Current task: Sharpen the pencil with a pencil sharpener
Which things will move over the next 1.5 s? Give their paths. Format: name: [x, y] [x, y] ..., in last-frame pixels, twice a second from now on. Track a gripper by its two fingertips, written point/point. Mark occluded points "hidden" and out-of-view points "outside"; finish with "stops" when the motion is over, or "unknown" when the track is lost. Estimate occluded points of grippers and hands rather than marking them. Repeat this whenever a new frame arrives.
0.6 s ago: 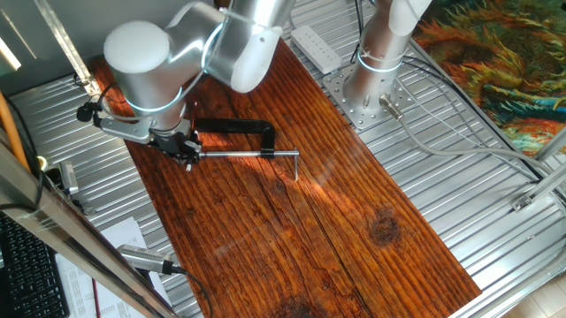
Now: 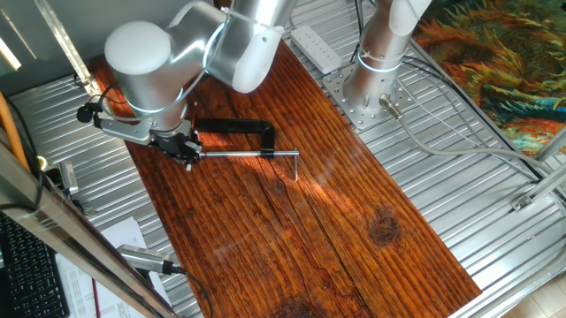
black robot gripper: [187, 164]/[196, 158] [186, 164]/[195, 158] [182, 156]/[192, 149] [175, 132]/[186, 125]

